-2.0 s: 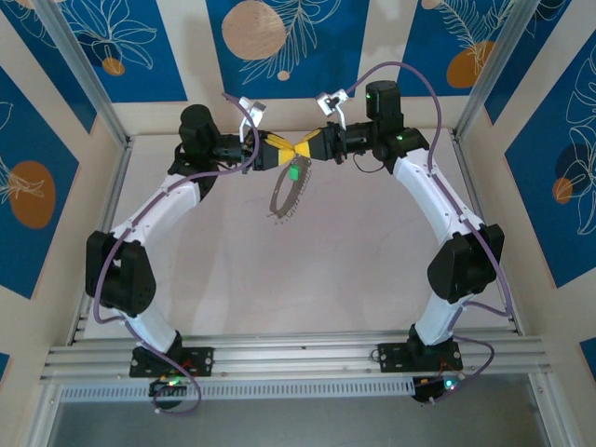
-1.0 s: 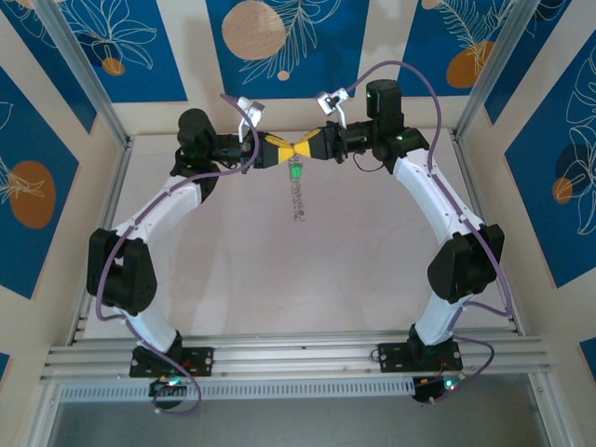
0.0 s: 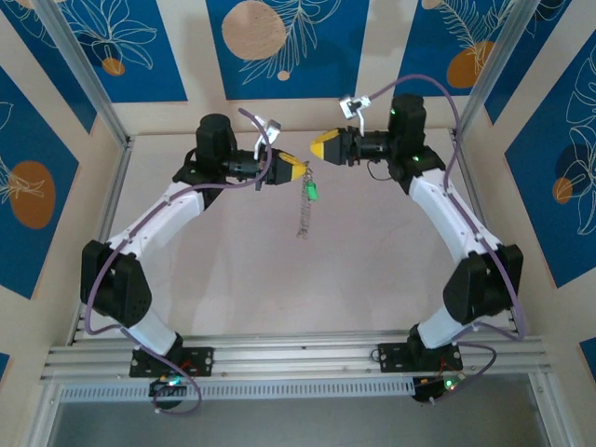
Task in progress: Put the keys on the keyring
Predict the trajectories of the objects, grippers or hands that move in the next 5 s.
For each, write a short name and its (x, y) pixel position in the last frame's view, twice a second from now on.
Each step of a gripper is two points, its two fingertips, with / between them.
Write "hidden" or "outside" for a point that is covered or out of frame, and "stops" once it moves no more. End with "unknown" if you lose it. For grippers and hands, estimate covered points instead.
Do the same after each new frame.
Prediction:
large metal keyring holder: (305, 201) (307, 193) (301, 193) (295, 190) (297, 183) (298, 177) (298, 177) (297, 181) (298, 189) (307, 187) (304, 183)
key with green tag: (311, 189) (307, 176) (304, 170) (304, 169) (301, 166) (301, 165) (302, 167) (304, 169) (303, 176) (305, 173) (304, 171)
robot's left gripper: (304, 169)/(304, 169) (302, 157)/(302, 157) stops
robot's right gripper: (310, 148)/(310, 145) (315, 172)/(319, 167) (308, 176)/(312, 168) (299, 174)/(302, 167) (297, 172)/(297, 172) (291, 170)/(291, 170) (305, 171)/(306, 171) (307, 173)/(308, 173) (309, 172)/(309, 172) (310, 172)/(313, 169) (305, 175)/(308, 170)

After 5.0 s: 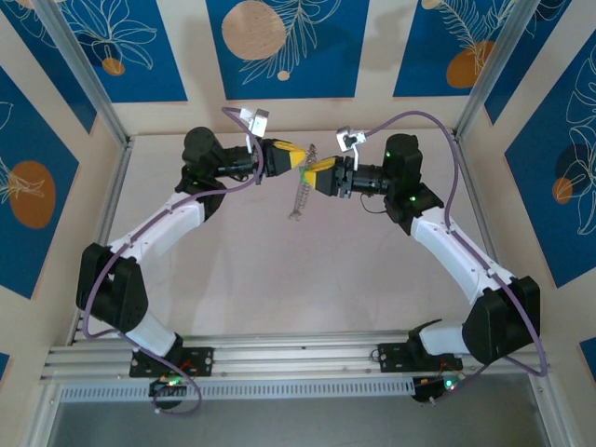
large metal keyring holder: (304, 183) (300, 186) (303, 193) (304, 192) (304, 191) (305, 196) (305, 195) (311, 192) (306, 198) stops
key with green tag: (304, 171) (304, 168) (312, 170) (314, 169) (317, 168) (318, 170) (314, 170) (314, 169) (317, 160) stops
robot's right gripper: (305, 175)/(308, 169) (301, 175)/(301, 174) (309, 179)/(309, 179) (312, 177)/(313, 176) (316, 176)/(316, 176) (319, 179)/(319, 179) (312, 179)/(313, 179) (313, 177)/(314, 177) (317, 167)/(317, 167) stops

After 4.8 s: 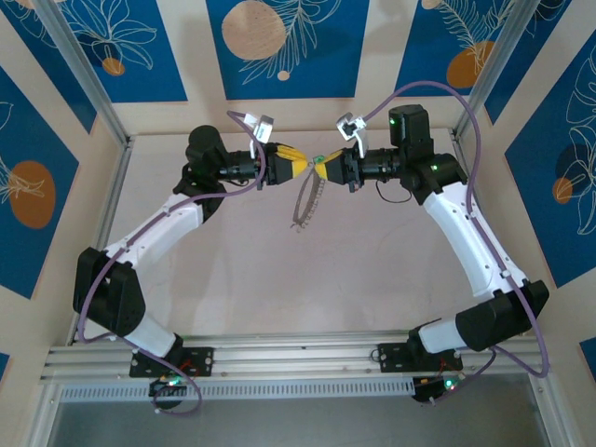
large metal keyring holder: (308, 197) (310, 197) (301, 191) (292, 184) (292, 204) (291, 212) (291, 217) stops
key with green tag: (318, 160) (322, 163) (314, 170) (305, 178) (305, 221) (296, 238) (285, 249) (278, 255) stops
robot's left gripper: (306, 159)/(306, 164) (297, 162)/(300, 169) (276, 163)/(282, 171) (270, 166)/(276, 173) (267, 173)/(273, 181) (267, 179)/(273, 185) (267, 178)/(273, 185) (256, 181)/(273, 192) (201, 201)/(234, 208) (177, 219)/(209, 222) (182, 217)/(213, 221)
robot's right gripper: (317, 167)/(318, 167) (323, 168)/(323, 168) (313, 169)/(313, 169) (303, 176)/(304, 176) (302, 222)/(302, 222) (297, 238)/(298, 238) (279, 257)/(286, 257) (304, 224)/(319, 221) (366, 183)/(394, 186) (388, 199)/(420, 204) (378, 215)/(407, 216)

